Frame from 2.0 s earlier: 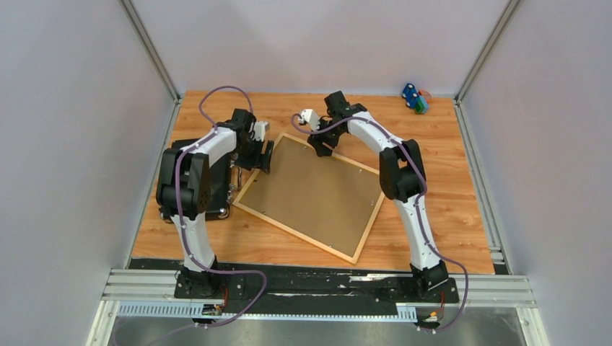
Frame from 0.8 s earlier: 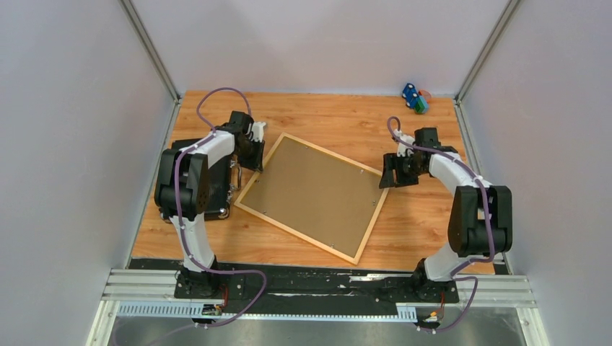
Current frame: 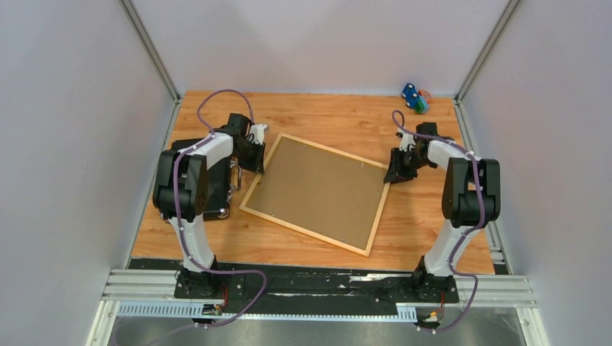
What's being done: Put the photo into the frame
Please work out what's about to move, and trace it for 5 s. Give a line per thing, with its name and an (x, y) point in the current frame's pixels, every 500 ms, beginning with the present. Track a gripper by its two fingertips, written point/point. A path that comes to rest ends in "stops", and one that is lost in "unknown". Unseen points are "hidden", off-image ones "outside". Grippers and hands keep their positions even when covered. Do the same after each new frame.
robot's left gripper: (261, 173)/(264, 174) (264, 185)/(266, 186) (265, 191)/(267, 191) stops
robot's right gripper: (385, 181)/(389, 182) (380, 158)/(389, 158) (378, 164)/(393, 164) (382, 185)/(399, 184) (383, 188)/(397, 187) (383, 189)/(393, 187) (386, 188)/(393, 186) (388, 187)/(393, 185) (383, 178)/(395, 176) (387, 180)/(397, 179) (389, 179)/(393, 180)

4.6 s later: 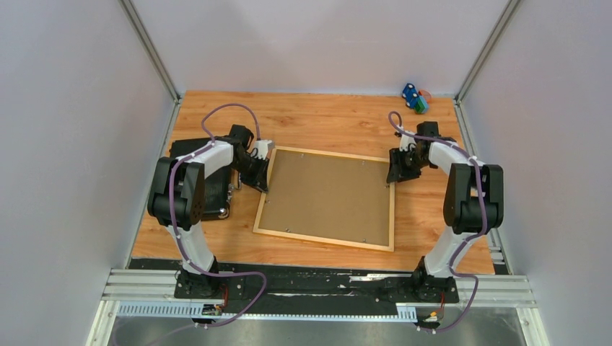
wooden picture frame with photo: (329, 196) (330, 188) (331, 180) (332, 174) (332, 174) (332, 174) (332, 174) (332, 174) (332, 171) (332, 165) (332, 160)
robot's left gripper: (265, 191)/(267, 192) (265, 191)/(267, 192) (269, 178)/(272, 178) (259, 171)/(273, 174) (242, 148)/(264, 154) (242, 161)/(262, 169) (242, 161)/(262, 169) (242, 161)/(262, 169) (242, 162)/(261, 170) (249, 163)/(266, 179) (268, 155)/(278, 184)
robot's right gripper: (388, 181)/(397, 180) (389, 176)/(392, 177) (387, 153)/(391, 153) (385, 150)/(402, 150) (377, 167)/(395, 155) (354, 214)/(362, 196) (350, 222)/(354, 205) (349, 219)/(351, 210) (350, 217)/(351, 213) (342, 207)/(343, 204) (338, 185)/(340, 182)

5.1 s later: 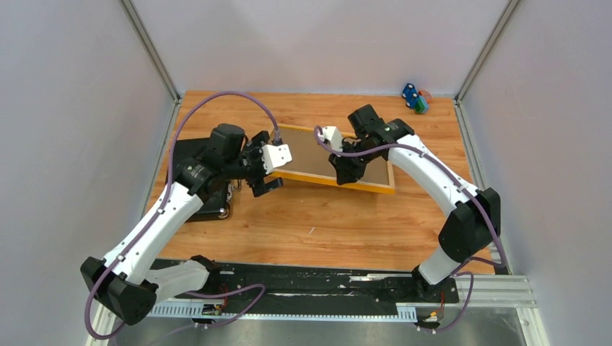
wooden picture frame with photo: (333, 158) (334, 154) (335, 151) (333, 149) (331, 149) (329, 147) (326, 145) (323, 144) (320, 143) (312, 141) (293, 137)
robot's left gripper: (270, 154)/(279, 183) (288, 151)/(290, 179) (292, 145)/(293, 167) (305, 144)/(306, 166) (318, 154)/(317, 167) (319, 155)/(318, 162) (317, 155)/(318, 161) (310, 152)/(311, 159) (312, 140)/(315, 146) (313, 133)/(317, 138) (290, 117)/(295, 120)
robot's right gripper: (339, 182)/(340, 179) (341, 171)/(342, 169) (343, 167)/(345, 165) (344, 165)/(345, 163) (345, 164)/(347, 162) (347, 163)/(348, 161) (346, 163)/(352, 155) (353, 147)/(370, 132) (372, 130)/(398, 115) (378, 130)/(404, 118) (381, 130)/(408, 120)

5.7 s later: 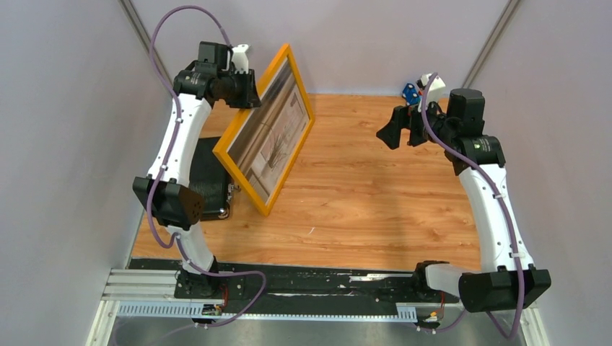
wooden picture frame with photo: (267, 131) (270, 133) (281, 142) (296, 154) (310, 162) (321, 166) (328, 170) (326, 172) stops
robot's left gripper: (255, 105)/(260, 105) (251, 106)/(256, 105) (255, 123)/(259, 121) (266, 145)/(269, 142) (278, 152)/(280, 149) (292, 155)/(294, 153) (293, 165)/(296, 161) (290, 169)/(298, 159) (284, 171)/(298, 160) (279, 170)/(297, 163) (278, 170)/(297, 165)
robot's right gripper: (378, 133)/(403, 124) (376, 135)/(401, 126) (375, 138)/(399, 130) (378, 149)/(401, 144) (376, 152)/(399, 148) (380, 151)/(403, 147) stops

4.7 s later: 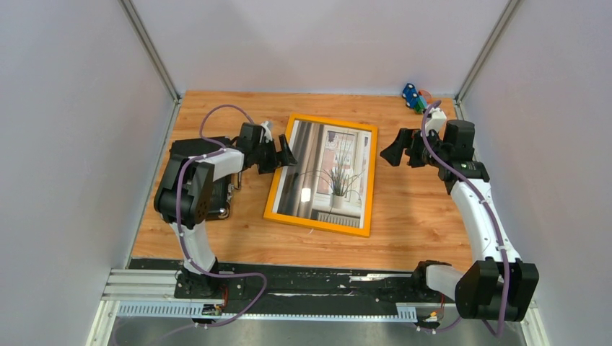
wooden picture frame with photo: (323, 174) (324, 174) (330, 176) (337, 180) stops
robot's left gripper: (277, 170)/(296, 163) (278, 170)/(298, 166) (284, 175)/(302, 171) (280, 183)/(300, 179) (255, 156)/(279, 158) (225, 132)/(254, 138) (211, 144)/(241, 151) (194, 144)/(226, 149) (192, 152)/(225, 157) (198, 160)/(229, 164) (201, 160)/(231, 165)
robot's right gripper: (381, 153)/(404, 151) (382, 153)/(406, 151) (384, 155)/(408, 153) (386, 156)/(410, 154) (391, 160)/(416, 157) (394, 167)/(420, 165) (404, 162)/(433, 161) (407, 164)/(437, 162) (408, 167)/(438, 165) stops

